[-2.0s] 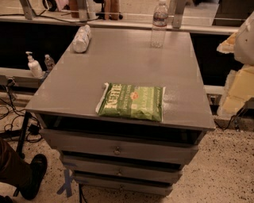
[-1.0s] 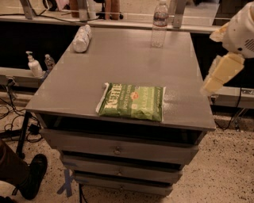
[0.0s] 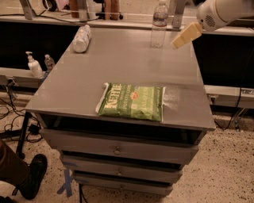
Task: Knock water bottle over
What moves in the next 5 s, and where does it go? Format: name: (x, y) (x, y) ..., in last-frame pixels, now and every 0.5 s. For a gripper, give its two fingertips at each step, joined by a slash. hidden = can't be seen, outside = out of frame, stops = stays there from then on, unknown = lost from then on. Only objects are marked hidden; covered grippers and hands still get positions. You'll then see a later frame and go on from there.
clear plastic water bottle: (160, 25) (160, 25) (160, 25) (160, 25) (160, 25) (160, 25) (159, 24) (154, 23) (152, 22) (147, 22) (142, 32)
robot gripper: (172, 47)/(198, 12) (170, 47)/(196, 13) (164, 47)/(191, 18) (157, 44)/(180, 22) (152, 42)/(167, 26) (146, 41)/(160, 26) (143, 39)/(154, 25) (145, 35)/(150, 29) (146, 33)/(150, 27) (143, 34)/(147, 26) (143, 44)/(143, 34)

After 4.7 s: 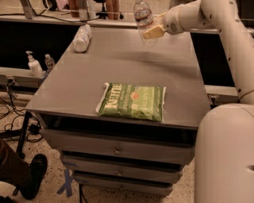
clear plastic water bottle: (145, 23) (140, 36) (138, 49) (135, 62) (133, 65) (132, 65) (129, 63) stops
robot gripper: (143, 36)/(146, 27) (143, 48)/(142, 37) (145, 60)/(140, 46) (145, 69)/(138, 54) (144, 72)/(137, 57) (141, 72)/(135, 57) (136, 71)/(131, 56) (143, 81)/(128, 41) (144, 80)/(129, 39) (151, 71)/(138, 32) (158, 62)/(148, 25)

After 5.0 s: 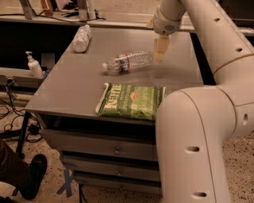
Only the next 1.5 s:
robot gripper: (158, 62)/(148, 25) (164, 50)/(163, 19) (171, 38)/(178, 12) (176, 31)/(188, 8)

